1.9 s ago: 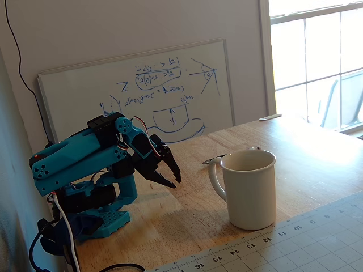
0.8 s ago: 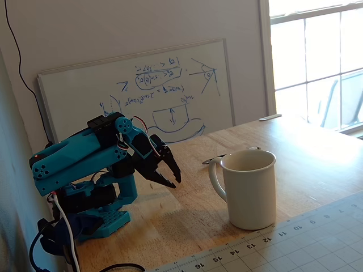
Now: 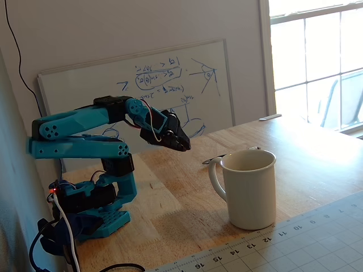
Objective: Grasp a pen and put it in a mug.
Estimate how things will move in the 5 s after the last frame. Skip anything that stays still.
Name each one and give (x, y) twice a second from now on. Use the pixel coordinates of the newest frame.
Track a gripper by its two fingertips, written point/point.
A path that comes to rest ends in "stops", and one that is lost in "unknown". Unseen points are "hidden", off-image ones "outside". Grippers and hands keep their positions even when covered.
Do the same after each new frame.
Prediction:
black and silver pen: (231, 156) (231, 156) (231, 156) (231, 156) (231, 156) (231, 156) (229, 155) (227, 155) (224, 148) (222, 116) (217, 97)
black robot gripper: (185, 151)/(189, 149) (196, 135)/(212, 136) (206, 129)/(225, 137) (226, 129)/(246, 137) (233, 142)/(250, 150) (231, 150)/(245, 157) (230, 150)/(240, 156) (229, 151)/(235, 155) (228, 146)/(231, 148) (226, 114)/(229, 116) (218, 95)/(221, 92)

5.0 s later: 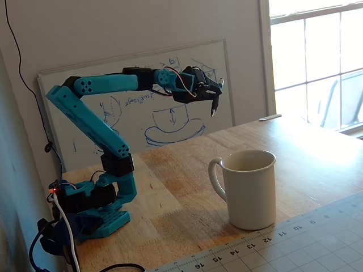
black and silver pen: (217, 97) (223, 63) (224, 73) (226, 83) (227, 94) (230, 138) (235, 173) (254, 173) (261, 172) stops
black robot gripper: (218, 95)/(221, 92) (224, 69)/(223, 59) (227, 79)/(226, 71) (230, 90)/(230, 84) (234, 101)/(233, 96) (233, 126)/(233, 121) (233, 143)/(234, 136) (237, 130)/(237, 111) (229, 132)/(229, 113) (213, 146)/(215, 132) (198, 160)/(201, 151)

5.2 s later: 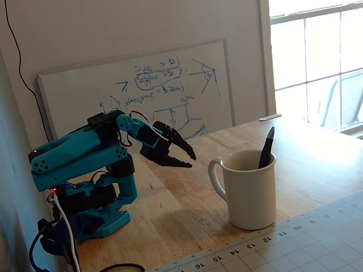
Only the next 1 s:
black robot gripper: (192, 166)/(196, 159) (177, 186)/(181, 181) (175, 188)/(179, 183)

